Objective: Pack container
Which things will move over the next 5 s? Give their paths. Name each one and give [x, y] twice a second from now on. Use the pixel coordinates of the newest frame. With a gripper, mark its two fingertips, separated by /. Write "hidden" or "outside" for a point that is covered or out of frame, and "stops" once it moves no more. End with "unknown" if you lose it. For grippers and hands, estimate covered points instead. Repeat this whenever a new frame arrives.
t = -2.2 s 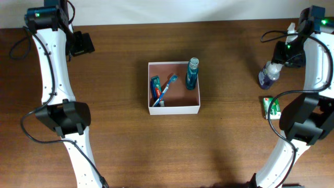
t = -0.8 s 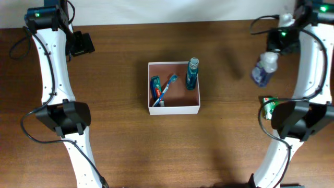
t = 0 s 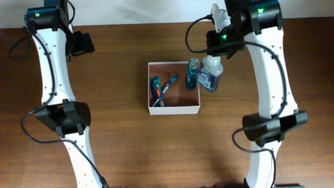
clear pump bottle with blue liquid: [210, 73] [210, 70] [208, 81] [204, 81] [197, 84] [194, 88] [193, 89] [193, 90] [192, 91] stops
robot's right gripper: [207, 52]/[211, 52] [210, 47]/[214, 48] [208, 57]/[212, 58] [203, 60]/[207, 61] [196, 64]/[200, 64] [194, 68]/[197, 68] [193, 71]/[197, 72] [193, 71]/[197, 72] [191, 73]/[199, 74] [190, 65]/[199, 65] [238, 43]/[262, 48]

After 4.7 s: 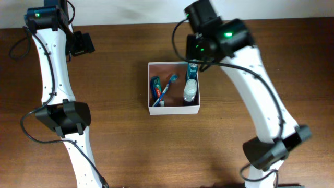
robot's right gripper: [193, 48]/[210, 49] [255, 45]/[286, 52] [307, 50]/outside [296, 65]/[332, 67] [278, 81]/[308, 80] [267, 101]/[293, 100] [264, 101]/[288, 100] [262, 103]/[286, 103] [266, 103]/[290, 105] [263, 102]/[286, 102] [261, 101]/[284, 101]

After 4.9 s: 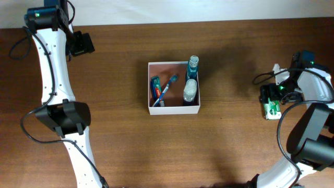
green and white soap pack: [272, 108] [272, 108] [272, 108] [272, 108] [272, 108] [272, 108] [271, 108] [272, 104] [251, 77] [214, 47] [180, 54]
robot's right gripper: [261, 101]/[285, 100] [259, 105]/[282, 105] [259, 105]/[282, 104] [258, 109]/[280, 108] [257, 109]/[280, 108] [257, 109]/[280, 109] [262, 111]/[276, 111] [266, 110]/[275, 110] [264, 70]/[273, 70] [198, 51]/[207, 48] [167, 54]/[177, 51]

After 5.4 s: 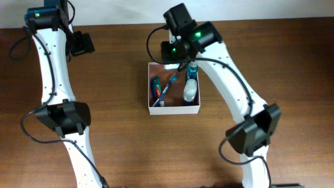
green and white soap pack: [171, 57] [171, 71] [172, 76] [173, 79] stops
robot's right gripper: [164, 58]/[174, 57] [162, 72]/[172, 71] [165, 76]/[174, 75] [165, 81]/[176, 80] [166, 82]/[176, 82] [165, 82]/[176, 81] [162, 75]/[175, 74] [176, 18]/[198, 20] [231, 13]/[264, 19] [264, 8]/[305, 17] [268, 14]/[315, 14]

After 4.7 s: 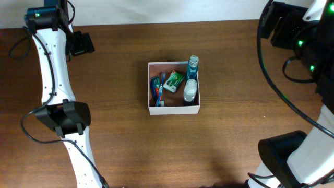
robot's right gripper: [262, 9]/[304, 16] [296, 27]/outside [285, 79]/[333, 82] [282, 97]/[321, 106] [264, 108]/[297, 115] [256, 111]/[288, 116] [252, 110]/[283, 114] [244, 111]/[273, 112] [242, 112]/[270, 113] stops

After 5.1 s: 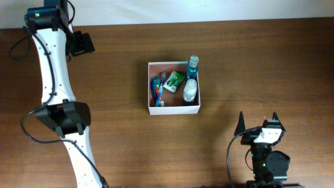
robot's left gripper: [64, 60]/[90, 52] [64, 60]/[90, 52] [65, 61]/[90, 53] [64, 52]/[89, 44] [53, 49]/[81, 39] [62, 79]/[90, 69] [72, 101]/[103, 101] [78, 110]/[109, 111] [82, 114]/[111, 114] [79, 120]/[108, 119] [79, 121]/[108, 119]

